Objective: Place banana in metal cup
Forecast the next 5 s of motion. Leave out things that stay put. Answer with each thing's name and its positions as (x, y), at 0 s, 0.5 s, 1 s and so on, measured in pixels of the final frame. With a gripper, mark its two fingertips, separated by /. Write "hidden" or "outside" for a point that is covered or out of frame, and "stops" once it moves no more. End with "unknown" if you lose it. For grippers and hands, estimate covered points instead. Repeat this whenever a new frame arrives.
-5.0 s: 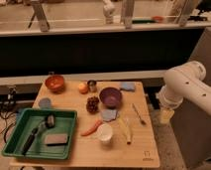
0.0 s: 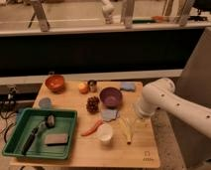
robot's right gripper: (134, 133)/(131, 111) (131, 136)/(129, 115) (130, 139)/(128, 117) (130, 140)/(128, 119) (130, 141)/(128, 121) (129, 140)/(128, 124) (130, 135)/(130, 130) (130, 127)/(130, 125) (127, 122)/(127, 120) (126, 117)/(126, 115) (125, 117)/(125, 110)

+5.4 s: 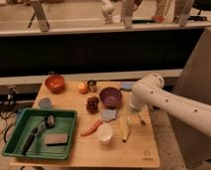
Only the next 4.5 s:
yellow banana: (125, 128) (124, 126) (124, 124) (123, 122) (123, 120) (122, 118) (122, 116) (121, 114) (121, 112) (120, 110)
robot's right gripper: (126, 122)/(126, 106) (130, 128)/(121, 107) (132, 133)/(114, 118) (132, 135)/(114, 121) (133, 137)/(116, 124) (128, 135)/(121, 129) (126, 130)/(125, 129) (124, 124)/(123, 123) (122, 120)/(121, 119) (121, 116)/(119, 115)

